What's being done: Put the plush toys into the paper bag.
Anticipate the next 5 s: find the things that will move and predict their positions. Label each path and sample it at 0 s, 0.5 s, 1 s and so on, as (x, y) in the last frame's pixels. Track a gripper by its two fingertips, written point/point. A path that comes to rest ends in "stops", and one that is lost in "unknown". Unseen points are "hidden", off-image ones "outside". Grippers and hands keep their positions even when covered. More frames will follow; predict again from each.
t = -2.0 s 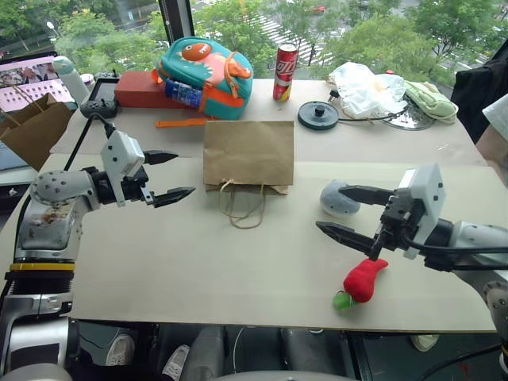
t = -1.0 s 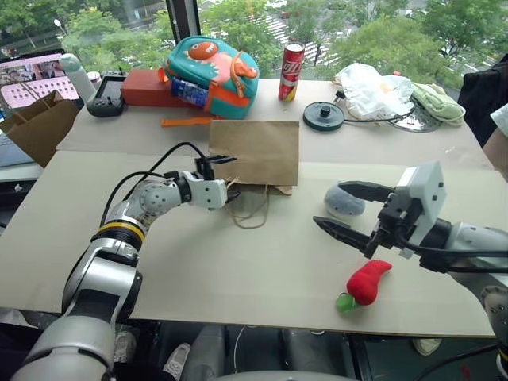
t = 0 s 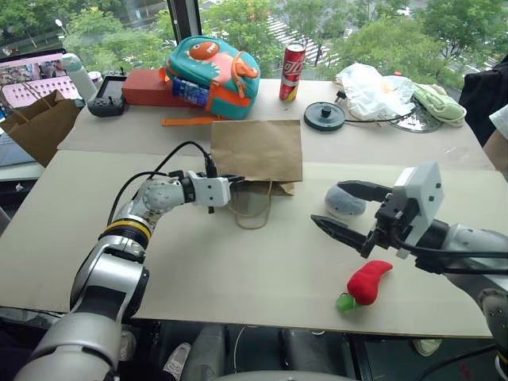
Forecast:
gray round plush toy: (344, 200) (341, 198) (341, 198) (341, 198) (341, 198) (341, 198) (341, 198) (337, 198) (338, 197) (305, 185) (271, 172)
left gripper: (245, 178)/(245, 180) (239, 163)/(238, 166) (243, 162)/(242, 165) (244, 152)/(243, 155) (240, 132)/(240, 135) (240, 131)/(240, 134) (242, 133)/(242, 137) stops
right gripper: (310, 216)/(337, 184) (299, 227)/(326, 199) (277, 205)/(294, 191) (262, 191)/(277, 183) (261, 195)/(276, 188) (269, 191)/(285, 182) (310, 182)/(331, 175) (318, 200)/(344, 182) (327, 194)/(346, 182) (296, 185)/(315, 170) (265, 175)/(283, 158)

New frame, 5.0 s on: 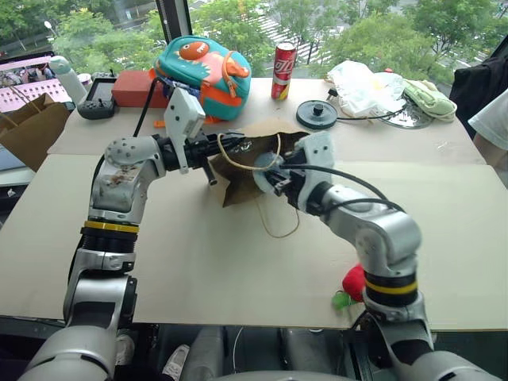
brown paper bag: (260, 161) (261, 160) (261, 161) (259, 161) (260, 160) (261, 160) (261, 160) (255, 160) (247, 158) stops
gray round plush toy: (271, 172) (260, 160) (264, 162) (262, 161) (262, 160) (262, 160) (264, 160) hidden hidden (251, 157) (250, 157)
red chili plush toy: (360, 283) (360, 283) (359, 283) (358, 284) (357, 285) (332, 255) (279, 193) (250, 172) (246, 171) (240, 176) (239, 176)
right gripper: (265, 175)/(283, 158) (252, 159)/(273, 146) (285, 177)/(312, 161) (340, 252)/(372, 238) (347, 272)/(371, 257) (323, 244)/(341, 226) (273, 176)/(292, 164) (244, 159)/(261, 148) (237, 169)/(255, 152) (261, 182)/(289, 173) (267, 198)/(287, 188)

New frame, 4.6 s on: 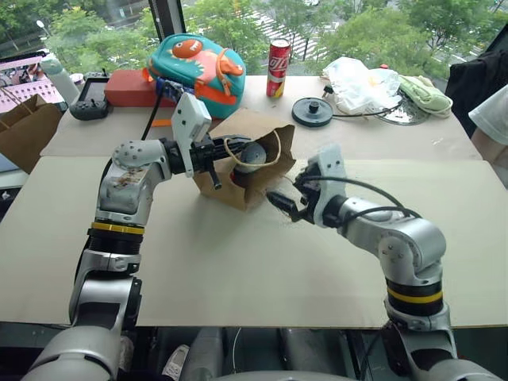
brown paper bag: (245, 158) (246, 158) (246, 159) (255, 162) (267, 168) (267, 172) (268, 172) (271, 172) (269, 172) (267, 172) (265, 173)
gray round plush toy: (250, 157) (250, 158) (251, 158) (262, 159) (275, 162) (278, 167) (279, 167) (281, 167) (279, 168) hidden hidden
left gripper: (252, 139)/(252, 142) (251, 139)/(251, 142) (251, 140)/(251, 143) (260, 138)/(260, 141) (262, 128)/(263, 130) (254, 140)/(257, 144) (228, 124)/(237, 131) (205, 164)/(214, 173) (219, 172)/(229, 187) (230, 181)/(240, 199) (236, 189)/(246, 207)
right gripper: (266, 194)/(294, 182) (268, 199)/(285, 190) (270, 204)/(276, 198) (274, 180)/(279, 177) (274, 155)/(279, 152) (273, 165)/(283, 158) (273, 155)/(306, 133) (283, 198)/(293, 187) (269, 196)/(273, 193) (259, 175)/(263, 173) (257, 170)/(261, 167)

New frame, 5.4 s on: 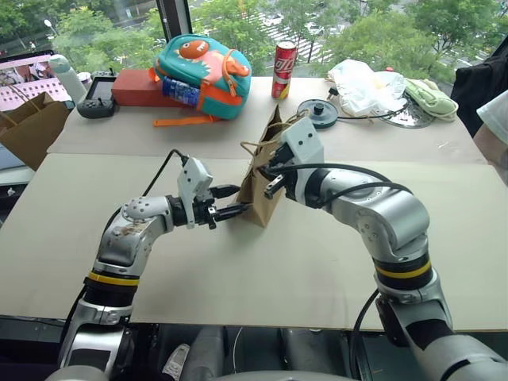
brown paper bag: (265, 171) (258, 173) (257, 172) (258, 172) (259, 173) (263, 175) (264, 174) (266, 173) (266, 180) (261, 203) (260, 227)
left gripper: (241, 188)/(252, 206) (233, 183)/(253, 209) (232, 179)/(255, 204) (237, 175)/(261, 198) (238, 175)/(263, 196) (248, 183)/(254, 187) (249, 183)/(253, 185) (250, 182)/(253, 185) (245, 187)/(247, 189) (232, 201)/(233, 205) (230, 217)/(231, 221)
right gripper: (257, 168)/(261, 166) (256, 169)/(260, 167) (252, 171)/(256, 168) (252, 171)/(256, 169) (252, 171)/(256, 169) (252, 171)/(256, 169) (254, 173)/(258, 171) (263, 177)/(266, 175) (291, 182)/(293, 180) (320, 184)/(322, 181) (334, 190)/(335, 187)

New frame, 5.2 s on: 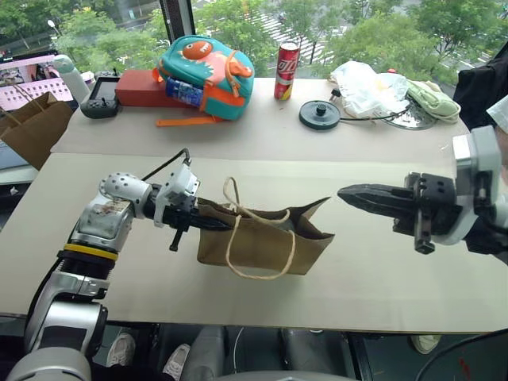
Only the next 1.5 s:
left gripper: (231, 224)/(233, 228) (223, 216)/(227, 239) (218, 201)/(217, 236) (187, 187)/(183, 222)
right gripper: (337, 194)/(338, 191) (335, 201)/(337, 199) (334, 202)/(335, 199) (337, 209)/(339, 206)

